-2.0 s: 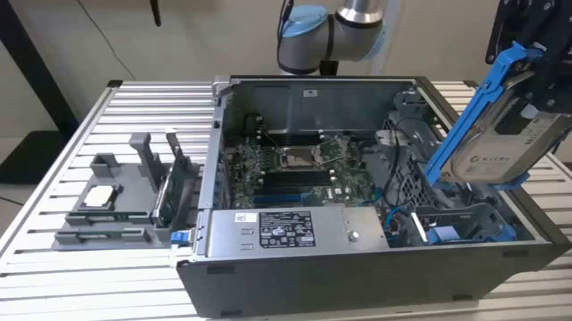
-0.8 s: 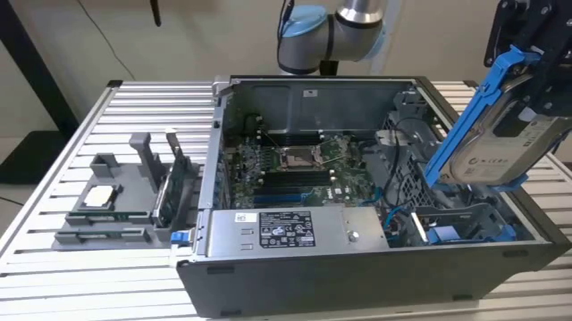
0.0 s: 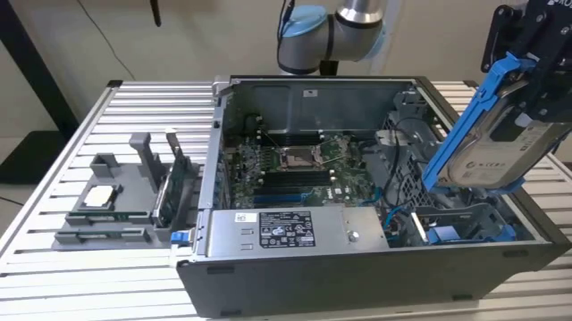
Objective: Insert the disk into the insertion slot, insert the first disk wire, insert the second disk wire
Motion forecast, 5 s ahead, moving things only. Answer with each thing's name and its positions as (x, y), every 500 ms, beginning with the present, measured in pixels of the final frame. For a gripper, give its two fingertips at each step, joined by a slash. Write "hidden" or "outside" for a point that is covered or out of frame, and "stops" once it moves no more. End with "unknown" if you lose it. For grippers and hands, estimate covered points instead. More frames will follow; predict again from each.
hard disk in blue caddy: (507, 130) (505, 132) (505, 134) (503, 137) (501, 140) (499, 142) (498, 145) stops
gripper: (487, 124)/(501, 138) (485, 126)/(499, 141) (484, 128)/(498, 143) (482, 131)/(496, 145) (481, 134)/(494, 148) (480, 137)/(493, 151) (478, 140)/(491, 154) stops

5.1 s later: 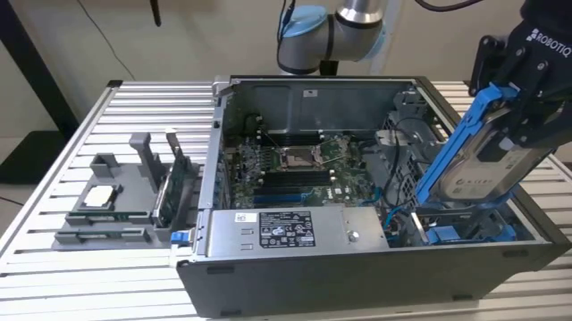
hard disk in blue caddy: (496, 149) (495, 150) (495, 151) (494, 153) (493, 154) (492, 156) (491, 158) stops
gripper: (475, 144)/(488, 158) (475, 145)/(487, 159) (474, 146)/(486, 160) (473, 147)/(486, 161) (472, 148)/(484, 163) (471, 150)/(483, 165) (470, 152)/(482, 166) stops

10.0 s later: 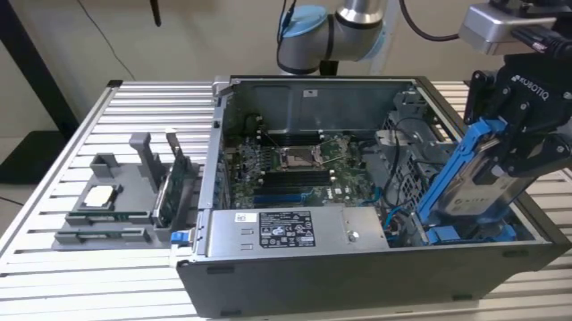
hard disk in blue caddy: (490, 175) (488, 179) (485, 184) (482, 188) (480, 192) (477, 196) (477, 197) (469, 206) (451, 226) (444, 235) (444, 235)
gripper: (472, 167)/(483, 181) (470, 170)/(481, 184) (466, 175)/(477, 189) (463, 180)/(473, 194) (460, 184)/(470, 198) (457, 188)/(467, 202) (457, 189)/(467, 203) (457, 189)/(466, 203) (455, 186)/(469, 205) (457, 183)/(471, 202) (462, 176)/(476, 196)

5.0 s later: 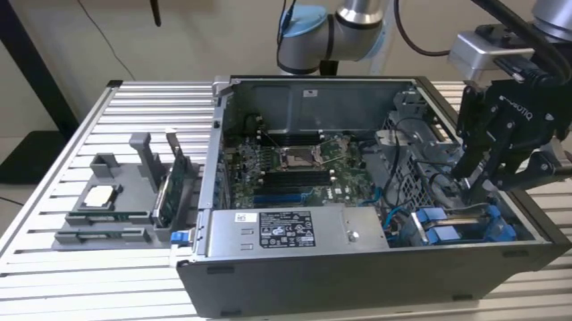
gripper: (462, 176)/(476, 196) (457, 164)/(470, 182) (455, 157)/(468, 174) (454, 157)/(467, 174) (454, 158)/(467, 176) (456, 159)/(469, 177) (457, 161)/(470, 178) (456, 163)/(469, 180) (456, 164)/(469, 182) (457, 166)/(465, 179) (456, 166)/(465, 178)

